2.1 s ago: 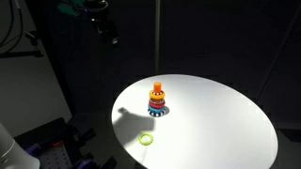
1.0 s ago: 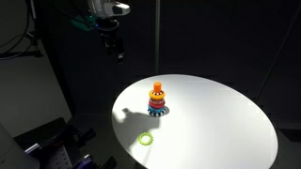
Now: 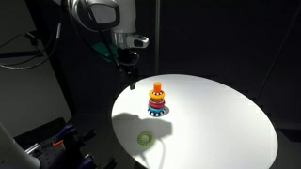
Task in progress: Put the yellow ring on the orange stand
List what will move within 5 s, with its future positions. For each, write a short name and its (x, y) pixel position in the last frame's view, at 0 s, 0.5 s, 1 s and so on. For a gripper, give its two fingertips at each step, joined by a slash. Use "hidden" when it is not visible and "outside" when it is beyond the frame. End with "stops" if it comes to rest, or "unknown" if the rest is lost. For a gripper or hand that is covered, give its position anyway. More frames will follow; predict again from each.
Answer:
gripper: (132, 89)/(123, 81) (135, 104)/(126, 95) (134, 108)/(126, 98) (135, 113)/(127, 102) (141, 125)/(133, 113) (147, 131)/(139, 120) (149, 139)/(141, 127) (150, 145)/(143, 131) (149, 145)/(142, 131) (149, 146)/(143, 131) (148, 146)/(143, 134)

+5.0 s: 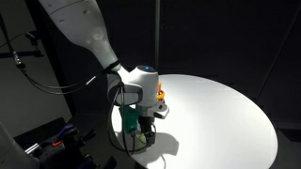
yellow-green ring: (145, 139) (148, 136) (153, 124) (156, 110) (158, 94) (158, 85) (157, 79) (157, 80) (157, 81) stops
gripper: (148, 146)/(143, 134) (151, 143)/(146, 132) (156, 131)/(151, 121) (160, 115)/(154, 106) (162, 99)/(156, 91) (163, 88)/(157, 80) (161, 84)/(155, 76) (161, 84)/(155, 77) (160, 86)/(155, 79) stops

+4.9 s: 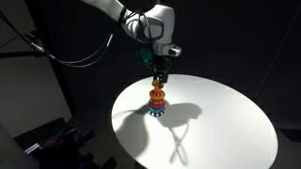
yellow-green ring: (157, 83) (157, 84) (157, 84) (157, 84) (157, 84) (157, 84) (157, 84) (157, 84) (157, 84) (157, 88) (157, 92)
gripper: (161, 88)/(155, 81) (162, 88)/(155, 80) (162, 88)/(156, 80) (162, 87)/(156, 78) (164, 85)/(158, 77) (165, 86)/(159, 77) (164, 87)/(158, 78) (162, 88)/(157, 79) (161, 89)/(155, 80) (161, 90)/(155, 81) (160, 92)/(155, 83)

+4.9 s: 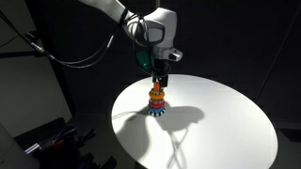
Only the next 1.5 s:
gripper: (160, 92)/(155, 83) (159, 92)/(153, 83) (158, 90)/(151, 82) (157, 87)/(148, 80)

